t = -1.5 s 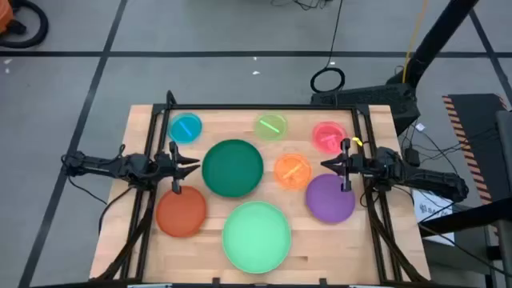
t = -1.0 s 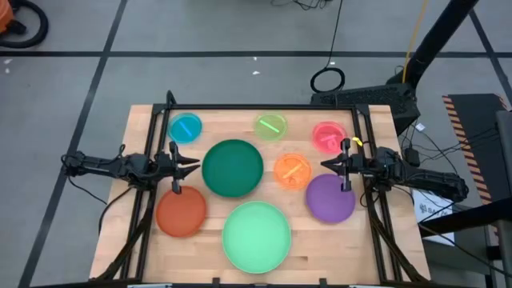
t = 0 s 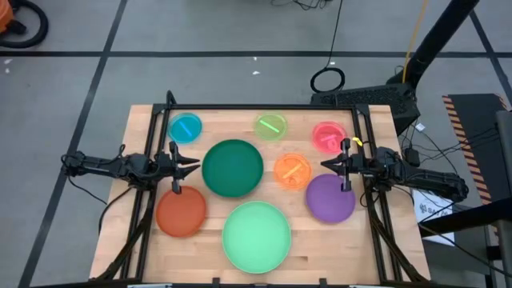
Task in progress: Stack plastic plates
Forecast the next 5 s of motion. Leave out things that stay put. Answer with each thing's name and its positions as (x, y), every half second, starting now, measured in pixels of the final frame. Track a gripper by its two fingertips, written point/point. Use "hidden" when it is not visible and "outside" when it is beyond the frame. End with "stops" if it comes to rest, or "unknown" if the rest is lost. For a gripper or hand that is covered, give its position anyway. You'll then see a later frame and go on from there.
robot's left gripper: (200, 161)/(200, 166) (200, 161)/(200, 166) (200, 161)/(200, 166) (188, 149)/(187, 153) (186, 147)/(185, 151) (188, 143)/(189, 148) (208, 154)/(209, 159) stops
robot's right gripper: (320, 165)/(320, 165) (320, 165)/(320, 165) (320, 161)/(319, 161) (313, 167)/(313, 167) (294, 168)/(294, 168) (277, 180)/(277, 180) (272, 183)/(272, 183) (274, 186)/(274, 185) (266, 203)/(267, 196) (266, 207)/(268, 200) (266, 203)/(266, 202)

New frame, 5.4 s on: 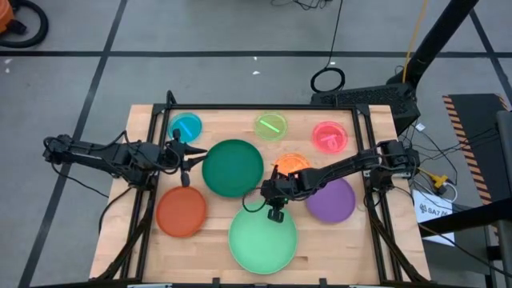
light green plate: (262, 238) (272, 231) (249, 194) (235, 171) stops
robot's left gripper: (208, 151)/(209, 156) (208, 151)/(209, 156) (208, 147)/(209, 152) (208, 146)/(209, 151) (208, 147)/(209, 152) (208, 150)/(209, 155) (204, 159)/(205, 163) (198, 193)/(198, 197) (188, 200)/(189, 204) (186, 190)/(186, 194) (185, 184)/(185, 188)
robot's right gripper: (266, 203)/(266, 203) (272, 195)/(272, 194) (261, 159)/(261, 159) (245, 142)/(245, 142) (245, 141)/(246, 139) (250, 143)/(253, 138) (266, 161)/(266, 155) (289, 163)/(289, 157) (296, 165)/(296, 159) stops

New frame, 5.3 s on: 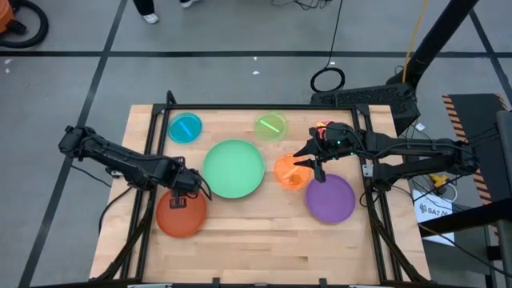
rust red plate: (181, 211) (181, 211) (181, 211) (181, 212) (180, 214) (180, 217) (188, 219) (210, 191) (229, 163) stops
robot's left gripper: (185, 182)/(185, 189) (183, 180)/(183, 191) (188, 182)/(188, 192) (190, 185)/(189, 195) (189, 188)/(188, 192) (183, 191)/(183, 191) (191, 192)/(191, 192) (206, 175)/(206, 175) (212, 138)/(213, 138) (215, 140)/(216, 140) (216, 142)/(217, 143)

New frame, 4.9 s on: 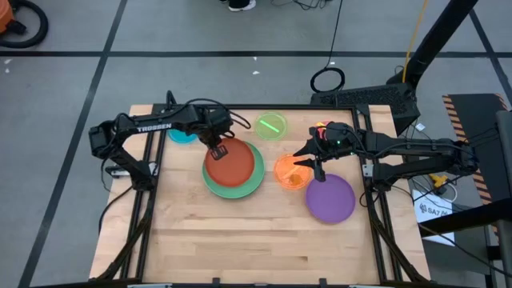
robot's left gripper: (216, 142)/(217, 143) (216, 141)/(217, 143) (216, 140)/(218, 144) (227, 148)/(229, 155) (235, 162)/(236, 169) (237, 164)/(239, 170) (237, 161)/(238, 165) (236, 160)/(236, 160) (223, 148)/(223, 148) (222, 144)/(222, 144) (221, 144)/(221, 144)
robot's right gripper: (294, 162)/(293, 156) (294, 162)/(293, 156) (294, 162)/(293, 156) (294, 163)/(294, 156) (295, 163)/(294, 157) (295, 164)/(295, 157) (295, 164)/(295, 157) (292, 167)/(294, 161) (293, 199)/(296, 195) (312, 204)/(317, 201) (307, 209)/(312, 206)

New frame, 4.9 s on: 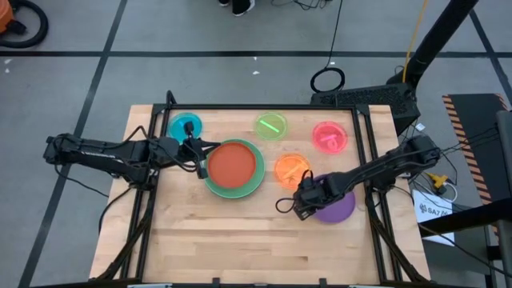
purple plate: (330, 198) (330, 197) (330, 191) (305, 172) (265, 146) (237, 152) (231, 164) stops
robot's left gripper: (221, 144)/(221, 144) (221, 144)/(221, 144) (221, 143)/(221, 143) (207, 136)/(207, 136) (202, 137)/(202, 138) (203, 139)/(203, 139) (203, 140)/(203, 140) (203, 140)/(203, 140) (203, 141)/(203, 141) (203, 143)/(203, 143) (219, 162)/(219, 162)
robot's right gripper: (307, 208)/(312, 205) (307, 210)/(310, 208) (316, 209)/(317, 209) (309, 186)/(309, 186) (270, 171)/(270, 171) (249, 171)/(249, 171) (249, 181)/(249, 180) (249, 181)/(247, 177) (256, 178)/(255, 171) (272, 172)/(272, 169) (280, 166)/(280, 164)

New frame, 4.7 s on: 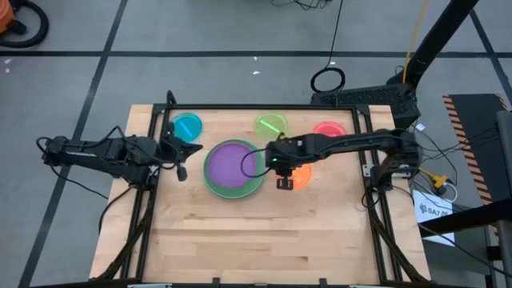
robot's left gripper: (203, 147)/(204, 147) (225, 166)/(225, 166) (233, 164)/(233, 165) (232, 162)/(232, 162) (231, 160)/(231, 160) (230, 155)/(230, 155) (218, 150)/(218, 150) (208, 155)/(208, 155) stops
robot's right gripper: (276, 169)/(276, 167) (282, 166)/(283, 164) (279, 165)/(279, 163) (278, 165)/(278, 163) (286, 166)/(288, 164) (307, 164)/(311, 162) (308, 163)/(312, 161) (305, 163)/(309, 161) (301, 163)/(303, 162) stops

